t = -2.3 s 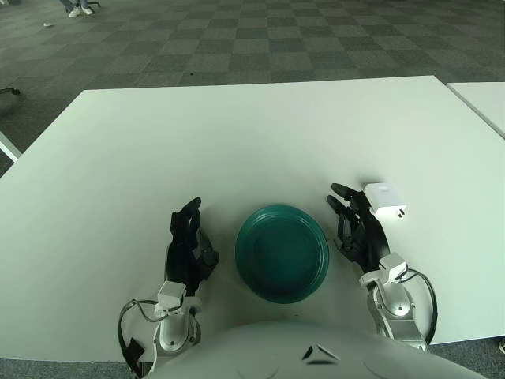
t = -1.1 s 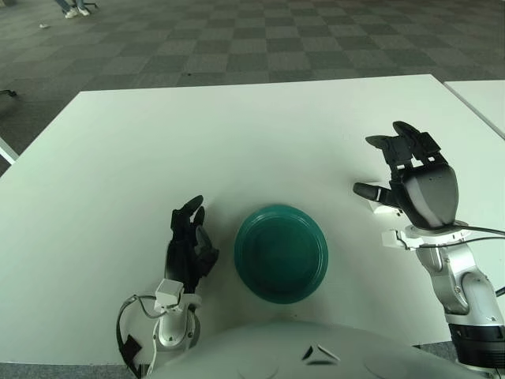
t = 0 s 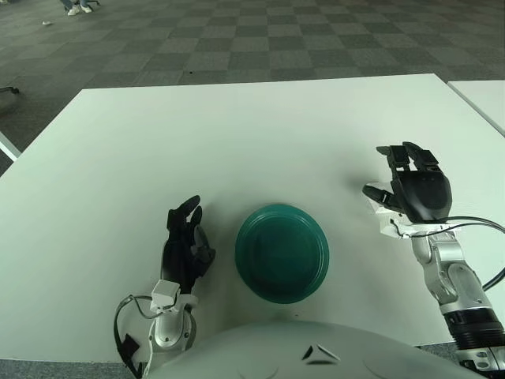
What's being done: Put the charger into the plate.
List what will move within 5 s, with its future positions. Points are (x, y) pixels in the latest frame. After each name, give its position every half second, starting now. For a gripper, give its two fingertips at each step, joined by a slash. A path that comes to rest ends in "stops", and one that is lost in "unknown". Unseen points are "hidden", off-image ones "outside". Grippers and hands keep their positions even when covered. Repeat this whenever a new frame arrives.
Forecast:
white charger: (385, 200) (385, 200) (385, 200) (384, 198) (386, 195) (389, 192) (392, 191) (395, 189) (392, 189) (374, 187) (334, 188)
right gripper: (363, 189)/(376, 148) (363, 195)/(376, 156) (359, 204)/(368, 164) (363, 211)/(369, 175) (366, 208)/(368, 174) (369, 206)/(369, 173) (374, 205)/(374, 174) (379, 205)/(378, 175) (380, 207)/(374, 177) (367, 209)/(354, 176) (329, 216)/(310, 178)

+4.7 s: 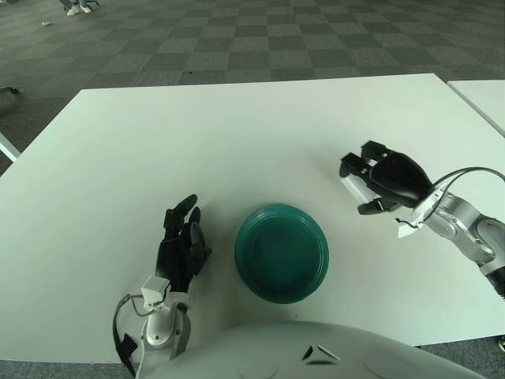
white charger: (362, 186) (315, 190) (293, 215) (271, 240) (276, 244) (282, 241) (283, 234) (282, 233) (280, 235) (280, 241) (271, 254)
left gripper: (195, 222)/(196, 195) (199, 221)/(201, 195) (208, 219)/(207, 193) (217, 217)/(213, 191) stops
right gripper: (358, 210)/(342, 174) (310, 220)/(290, 180) (296, 245)/(267, 210) (282, 271)/(244, 239) (290, 274)/(251, 243) (297, 271)/(257, 240) (296, 262)/(259, 230) (293, 262)/(259, 228) (291, 265)/(258, 229) (296, 268)/(261, 229) (301, 273)/(247, 229)

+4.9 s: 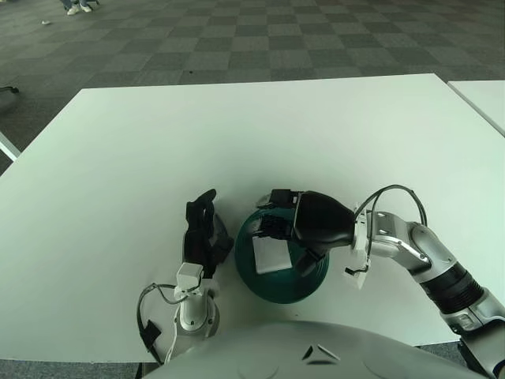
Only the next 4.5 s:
left gripper: (216, 213)/(215, 189) (216, 214)/(215, 189) (216, 216)/(215, 191) (214, 218)/(215, 194) (210, 223)/(212, 198) (205, 228)/(209, 201) (203, 229)/(207, 202) (203, 230)/(207, 202) (204, 230)/(204, 201) (204, 228)/(199, 197)
right gripper: (300, 272)/(248, 230) (305, 276)/(242, 227) (301, 251)/(252, 190) (328, 215)/(302, 155) (346, 218)/(332, 164) (356, 213)/(342, 173) (357, 205)/(341, 173) (353, 204)/(339, 171) (338, 207)/(338, 163) (327, 207)/(334, 161)

